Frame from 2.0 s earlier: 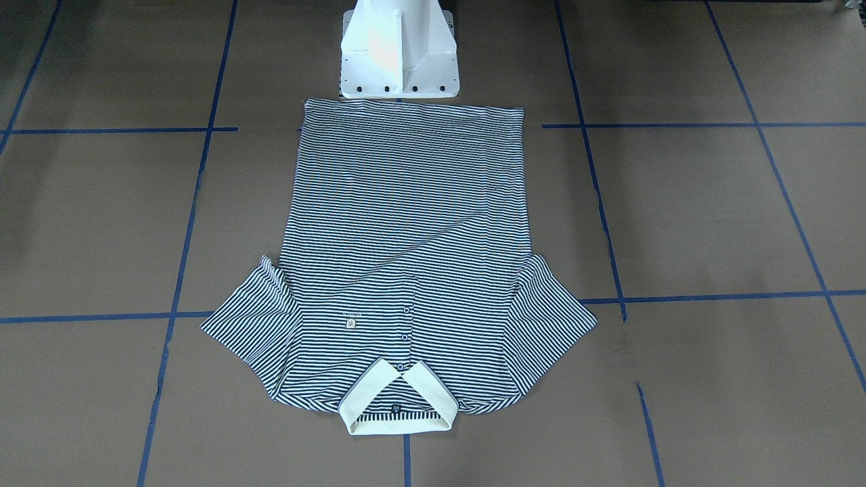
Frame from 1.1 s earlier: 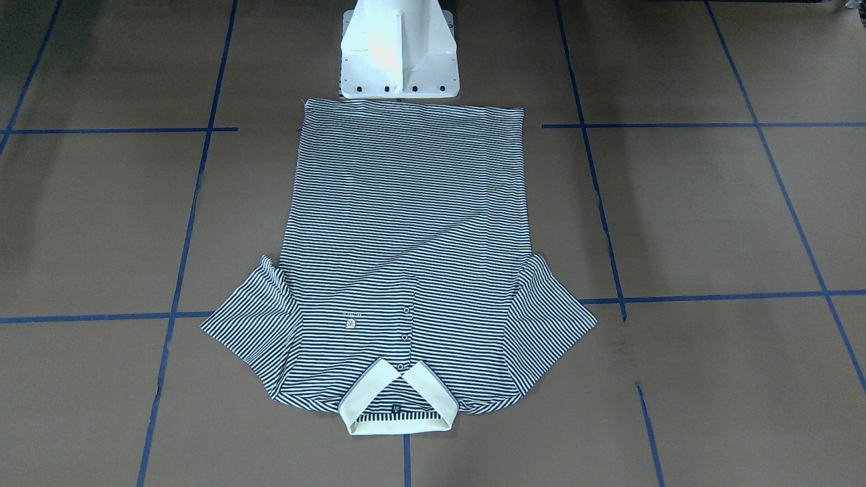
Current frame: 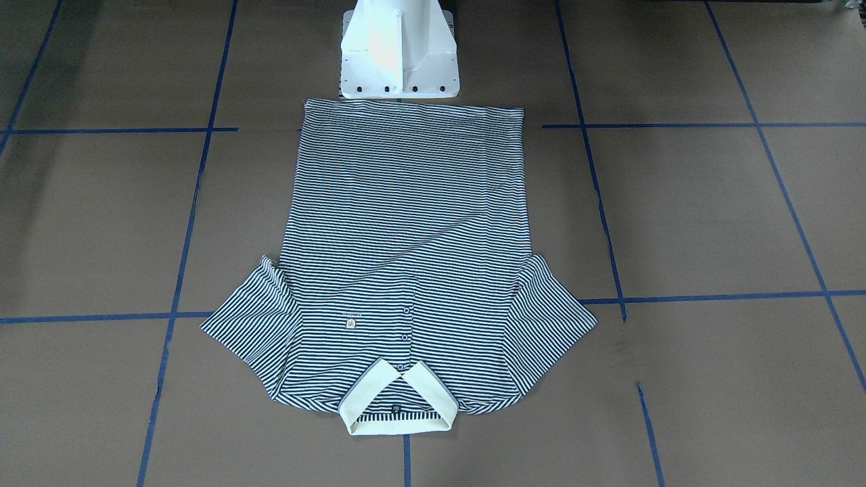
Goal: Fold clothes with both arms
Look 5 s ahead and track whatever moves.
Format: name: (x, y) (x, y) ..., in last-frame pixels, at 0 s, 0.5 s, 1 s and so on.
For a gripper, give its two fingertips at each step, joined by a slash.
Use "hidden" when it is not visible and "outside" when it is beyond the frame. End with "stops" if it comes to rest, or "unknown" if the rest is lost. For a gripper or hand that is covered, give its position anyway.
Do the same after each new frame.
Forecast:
robot's right gripper: outside (1, 311)/outside (174, 330)/(124, 333) (222, 327)/(182, 328) (222, 326)/(188, 327) (225, 325)/(193, 325) (225, 324)/(199, 325) (219, 325)/(218, 326) (246, 325)/(245, 325) (329, 310)/(327, 310) (360, 320)/(358, 319)

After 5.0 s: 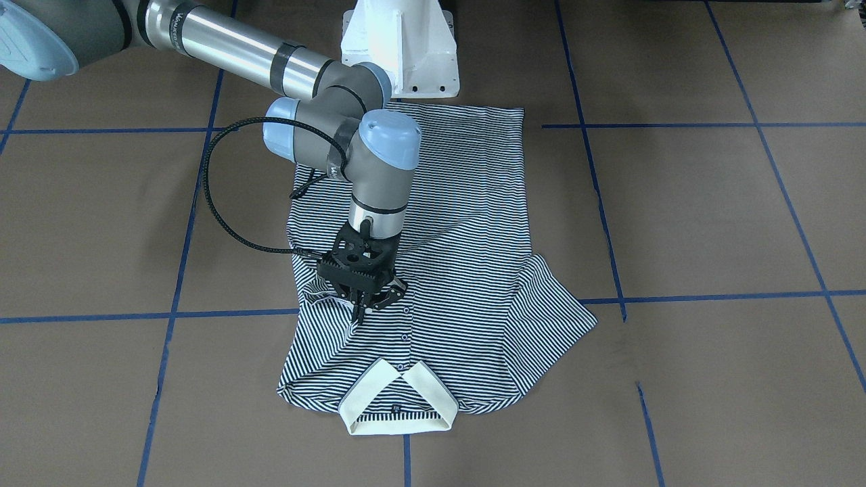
robot's left gripper: outside outside outside (850, 276)/(787, 245) (689, 300)/(632, 276) (606, 304)/(567, 300) (597, 317)/(568, 317) (601, 329)/(573, 328) (599, 332)/(574, 331) (584, 332)/(583, 332) (561, 329)/(560, 329)
robot's right gripper: (360, 320)/(358, 319) (373, 324)/(347, 315) (374, 330)/(320, 318) (266, 320)/(202, 322) (88, 314)/(18, 330) (24, 296)/outside stops

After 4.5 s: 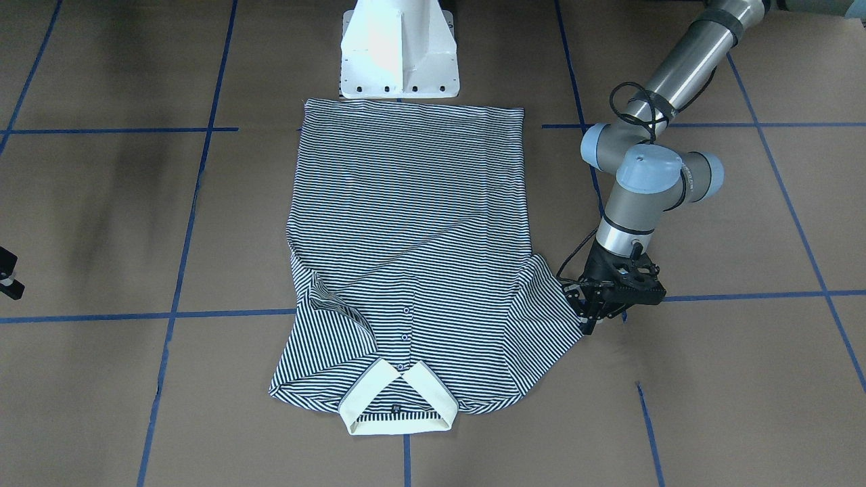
robot's left gripper: (584, 332)/(583, 332) (558, 330)/(557, 330) (486, 331)/(485, 331) (462, 328)/(445, 329) (481, 295)/(430, 290) (508, 252)/(457, 241) (508, 194)/(460, 179) (524, 152)/(482, 140) (524, 130)/(494, 126) (533, 122)/(505, 119) (526, 114)/(503, 111)
robot's right gripper: (20, 296)/outside (20, 295)/outside (19, 295)/outside (20, 295)/outside (39, 283)/outside (143, 224)/(90, 229) (257, 161)/(214, 161) (305, 114)/(268, 112) (316, 99)/(277, 97) stops

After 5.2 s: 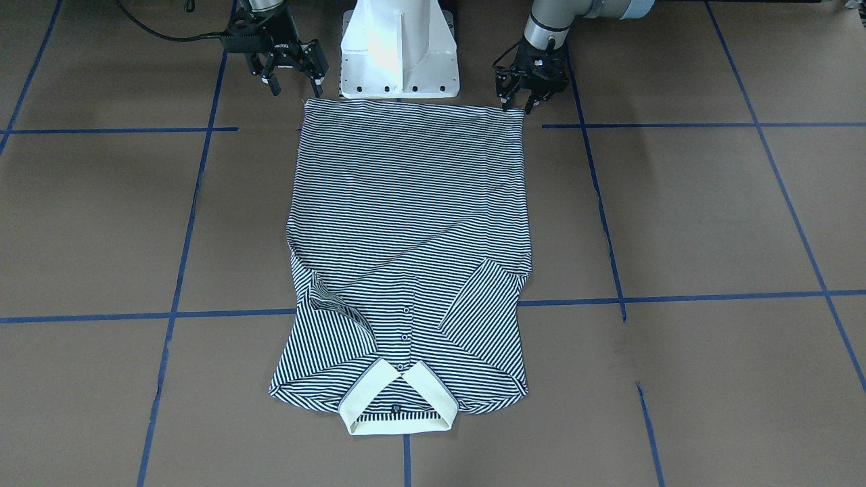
striped polo shirt: (406, 261) (406, 261) (406, 261) (406, 261) (406, 261) (406, 261) (406, 261) (406, 261) (406, 261) (405, 257) (403, 236)
robot's left gripper: (524, 113)/(504, 111) (525, 113)/(504, 111) (525, 113)/(504, 112) (520, 114)/(508, 113) (513, 113)/(512, 113) (512, 112)/(511, 112) (512, 112)/(511, 112) (512, 112)/(511, 112) (512, 112)/(511, 112) (511, 112)/(510, 112) (508, 105)/(507, 105)
robot's right gripper: (319, 96)/(280, 95) (319, 96)/(280, 95) (319, 96)/(280, 95) (319, 96)/(280, 95) (327, 95)/(292, 92) (331, 105)/(307, 101) (328, 107)/(305, 102) (326, 107)/(304, 102) (323, 107)/(308, 104) stops

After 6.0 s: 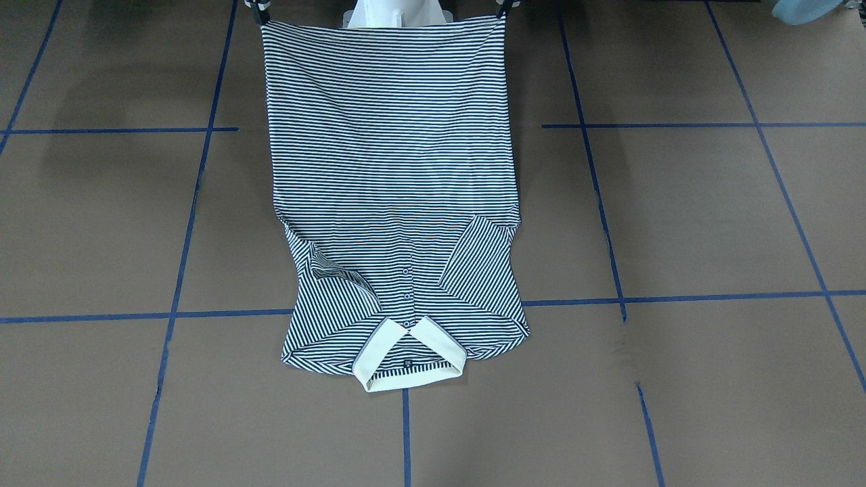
striped polo shirt: (398, 198) (399, 213) (400, 239) (403, 282) stops
robot's left gripper: (501, 20)/(500, 20) (509, 72)/(508, 72) (523, 156)/(522, 156) (526, 224)/(525, 224) (536, 285)/(535, 285) (540, 301)/(539, 301) (544, 303)/(540, 303) (562, 297)/(525, 289) (568, 248)/(519, 235) (548, 219)/(508, 210) (523, 210)/(506, 208)
robot's right gripper: (265, 24)/(265, 24) (269, 46)/(269, 46) (261, 130)/(261, 129) (267, 241)/(267, 241) (264, 304)/(263, 304) (261, 323)/(261, 323) (259, 332)/(258, 332) (261, 341)/(230, 331) (234, 326)/(181, 317) (225, 320)/(171, 312) (224, 320)/(171, 312)

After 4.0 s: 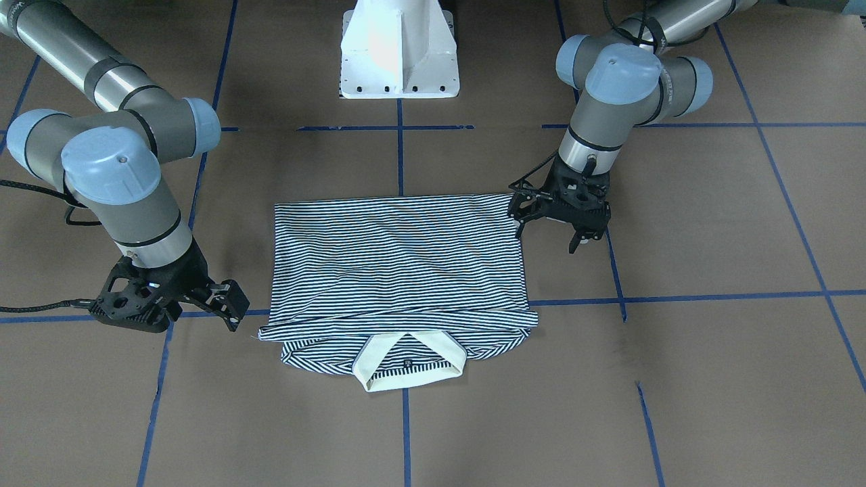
striped polo shirt: (402, 284) (402, 284) (402, 284) (402, 284) (402, 284) (410, 286) (434, 298) (460, 315) (481, 330) (502, 346) (509, 352)
robot's left gripper: (569, 251)/(519, 238) (549, 220)/(509, 211) (524, 210)/(506, 208) (519, 207)/(503, 205) (509, 204)/(509, 204) (521, 211)/(521, 211) (585, 272)/(584, 271) (620, 375)/(619, 375) (663, 413)/(658, 413) (672, 407)/(629, 399) (674, 404)/(617, 392)
robot's right gripper: (235, 327)/(182, 318) (225, 320)/(172, 312) (224, 320)/(171, 312) (224, 321)/(171, 312) (224, 321)/(171, 312) (225, 320)/(172, 311) (224, 321)/(171, 311) (224, 321)/(171, 311) (227, 320)/(175, 311) (280, 334)/(232, 319) (356, 365)/(328, 351)

